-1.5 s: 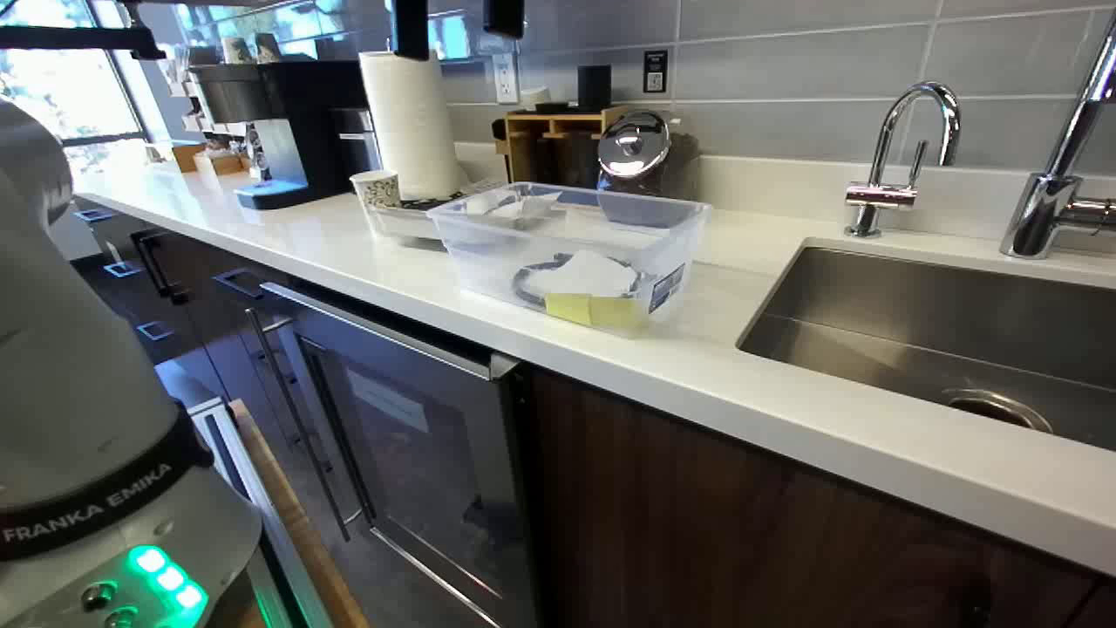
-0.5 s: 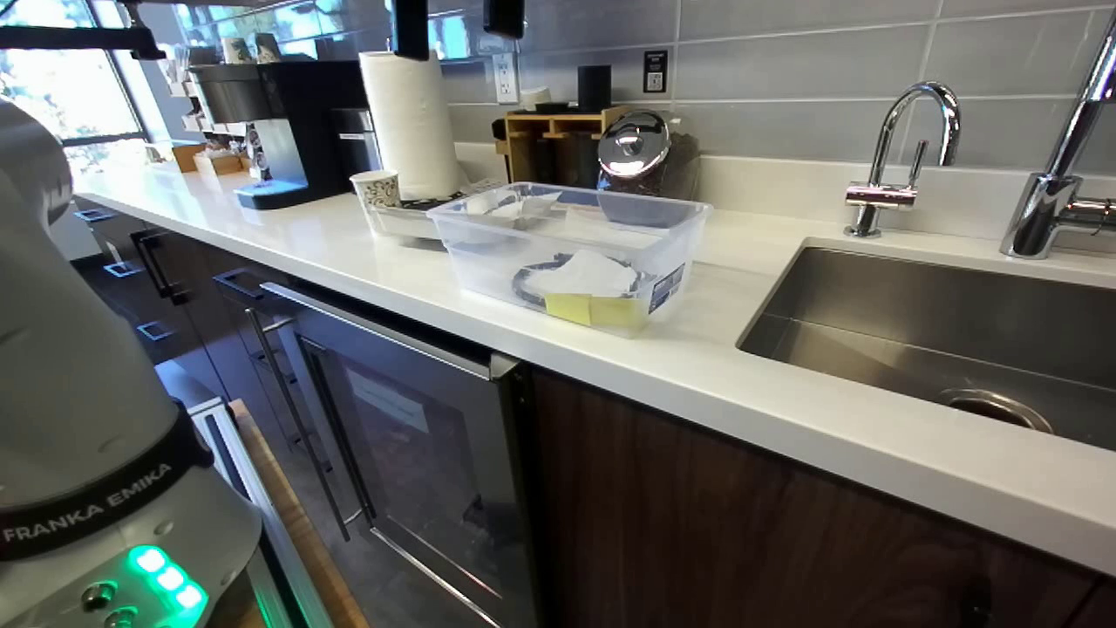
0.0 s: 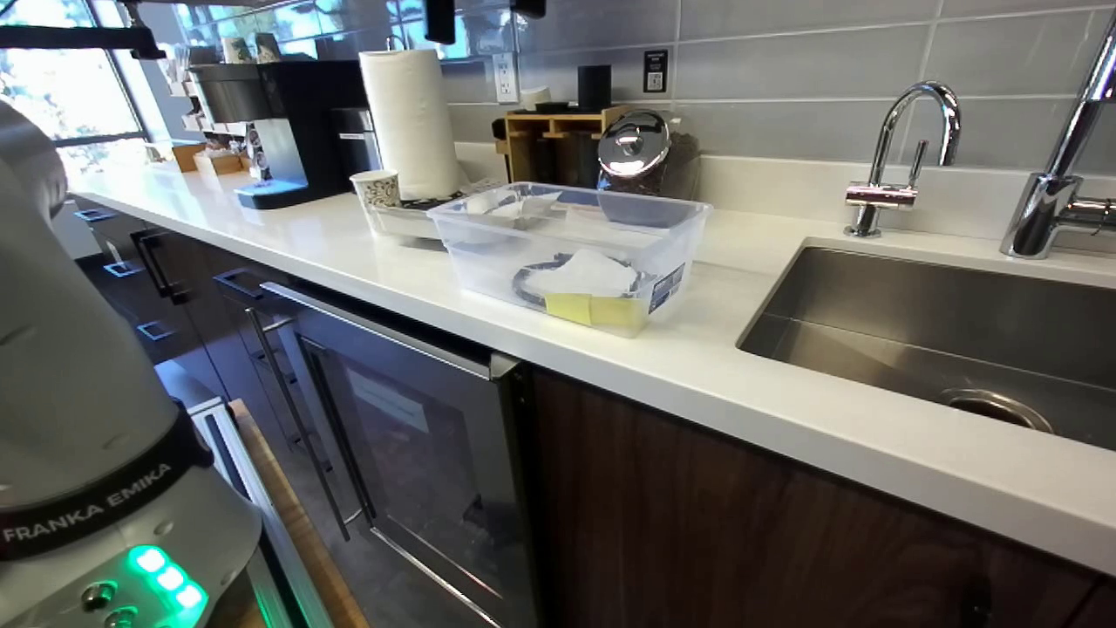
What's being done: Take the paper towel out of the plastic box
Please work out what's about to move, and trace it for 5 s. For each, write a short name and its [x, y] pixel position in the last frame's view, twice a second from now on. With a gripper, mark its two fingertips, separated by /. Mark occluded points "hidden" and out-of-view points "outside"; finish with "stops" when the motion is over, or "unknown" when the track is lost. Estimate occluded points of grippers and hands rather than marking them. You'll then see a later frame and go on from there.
gripper: [530, 16]/[447, 44] [551, 44]/[499, 52] [607, 106]/[569, 104] [608, 116]/[572, 113] [586, 153]/[549, 148] [583, 192]/[547, 184] [582, 247]/[547, 232] [592, 261]/[556, 245] [606, 250]/[571, 235] [606, 258]/[572, 243] [595, 264]/[581, 257]

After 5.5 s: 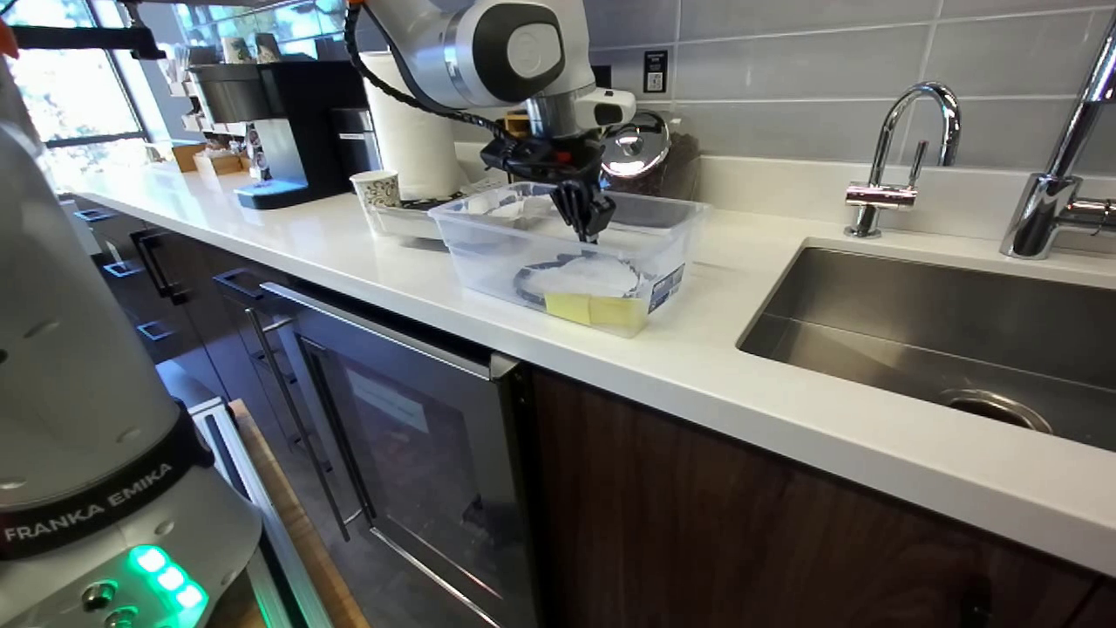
white paper towel sheet: [584, 276] [610, 223] [635, 169] [649, 138] [649, 111] [613, 72] [552, 67] [524, 74] [495, 82] [470, 100] [456, 136]
gripper: [591, 253]/[591, 253] [588, 225]/[588, 225] [613, 128]/[613, 128] [641, 74]/[641, 74] [643, 55]/[643, 55] [588, 23]/[587, 23] [527, 26]/[527, 26] [517, 32]/[516, 32] [490, 35]/[490, 35] [461, 61]/[461, 61] [446, 99]/[446, 99]

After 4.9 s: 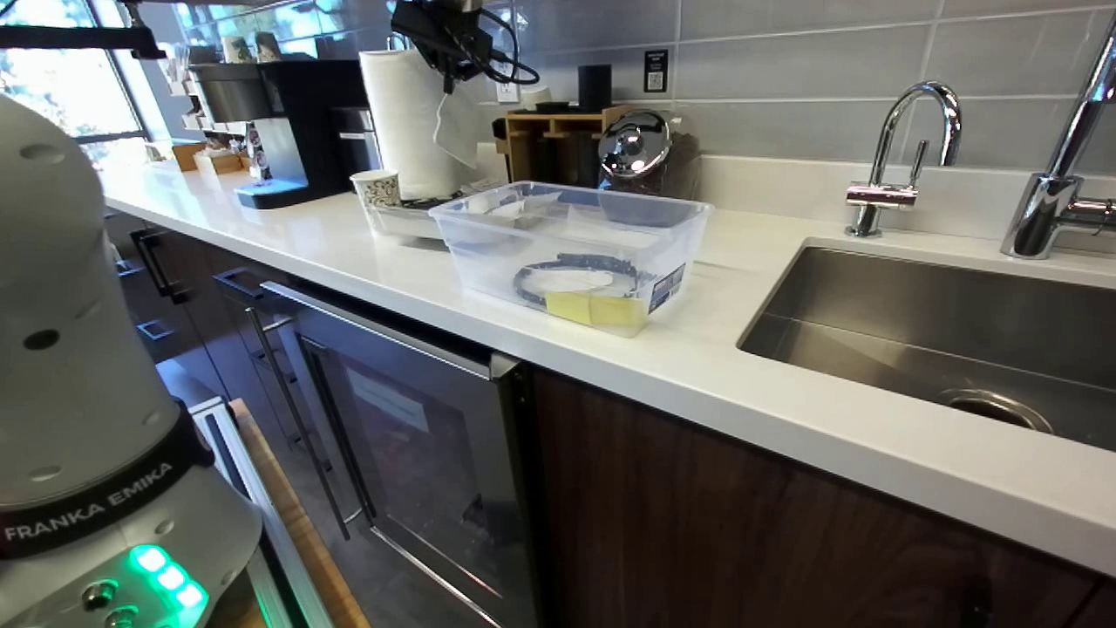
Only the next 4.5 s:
white paper towel sheet: [457, 129] [455, 153] [451, 170] [462, 179] [477, 183] [490, 186] [495, 194] stops
gripper: [449, 91]/[449, 91] [446, 118]/[445, 118] [445, 137]/[444, 137] [462, 157]/[462, 156] [501, 162]/[500, 162] [522, 159]/[522, 159] [519, 163]/[512, 164] [509, 144]/[477, 144] [453, 123]/[405, 113] [402, 150]/[351, 132]

